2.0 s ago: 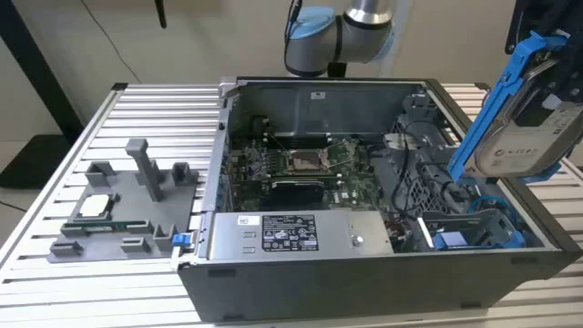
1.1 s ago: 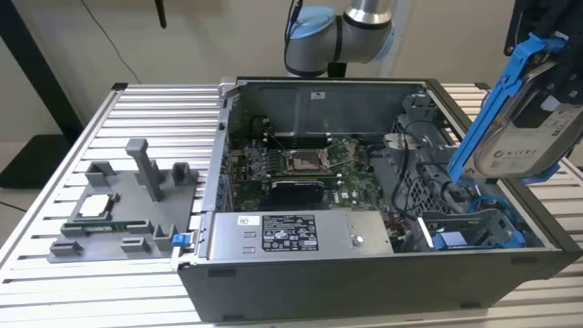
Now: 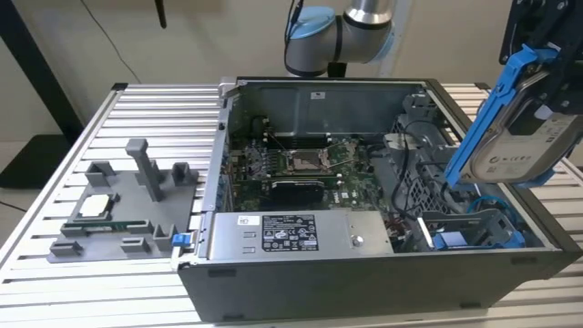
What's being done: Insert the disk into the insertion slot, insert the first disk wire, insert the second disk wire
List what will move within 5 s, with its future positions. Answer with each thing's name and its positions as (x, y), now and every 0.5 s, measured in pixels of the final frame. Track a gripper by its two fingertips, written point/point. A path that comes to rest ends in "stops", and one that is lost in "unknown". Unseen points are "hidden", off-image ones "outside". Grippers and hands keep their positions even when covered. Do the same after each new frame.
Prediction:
hard disk in blue caddy: (527, 124) (525, 127) (522, 131) (521, 133) (519, 136) (517, 139) (516, 141) (514, 143) (512, 146) stops
gripper: (511, 126)/(511, 126) (508, 131)/(508, 131) (505, 135)/(505, 135) (503, 138)/(503, 138) (501, 141)/(501, 141) (500, 142)/(500, 142) (500, 143)/(500, 143) (498, 147)/(498, 147) (496, 149)/(496, 149) stops

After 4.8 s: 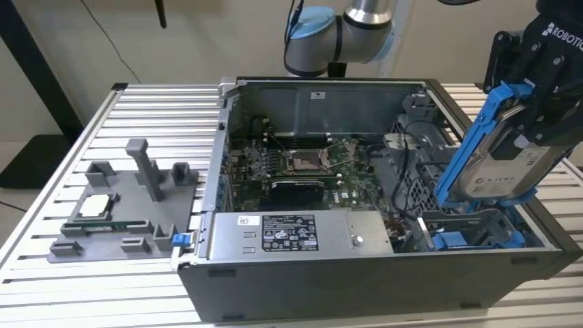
hard disk in blue caddy: (511, 148) (510, 148) (510, 149) (510, 149) (510, 149) (509, 150) (507, 154) (503, 159) (501, 163) (498, 167) (496, 171)
gripper: (494, 151)/(494, 151) (494, 152)/(494, 152) (494, 152)/(494, 152) (493, 153)/(493, 153) (493, 153)/(493, 153) (493, 153)/(493, 153) (490, 157)/(490, 157) (487, 161)/(487, 161) (486, 164)/(486, 164) (485, 168)/(485, 168) (483, 173)/(483, 173)

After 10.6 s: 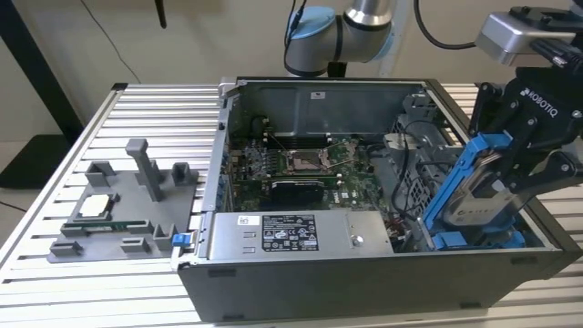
hard disk in blue caddy: (488, 185) (485, 190) (481, 195) (472, 212) (453, 244) stops
gripper: (476, 188)/(476, 188) (473, 193)/(473, 193) (469, 198)/(469, 198) (458, 164)/(497, 223) (459, 161)/(499, 219) (459, 155)/(497, 214) (456, 146)/(491, 205) (459, 142)/(493, 200) (452, 135)/(483, 190) (449, 131)/(481, 183) (451, 137)/(486, 187)

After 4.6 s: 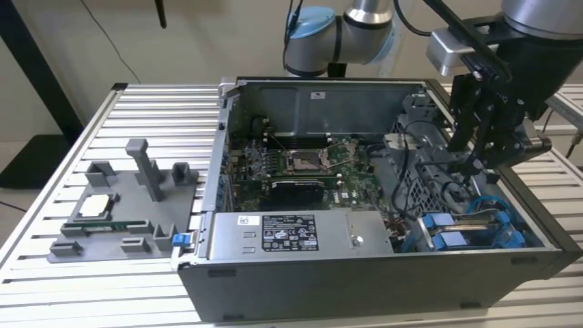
gripper: (450, 132)/(483, 183) (450, 138)/(485, 188) (446, 139)/(480, 188) (450, 151)/(471, 181) (457, 169)/(457, 169) (456, 169)/(456, 169) (456, 169)/(456, 169) (455, 169)/(455, 169) (455, 169)/(455, 169) (459, 170)/(459, 170) (466, 172)/(466, 172)

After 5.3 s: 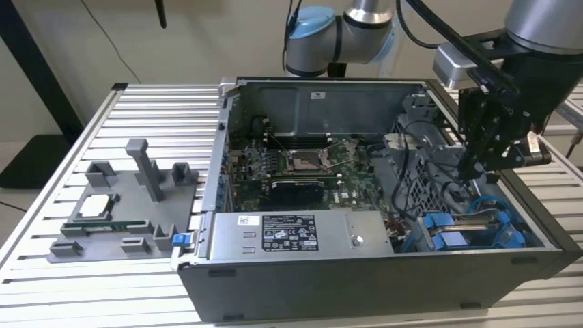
gripper: (469, 174)/(469, 174) (474, 176)/(474, 176) (477, 180)/(477, 180) (481, 187)/(481, 187) (481, 191)/(481, 191) (482, 193)/(482, 193) (488, 195)/(488, 195) (490, 198)/(490, 198) (490, 200)/(490, 200) stops

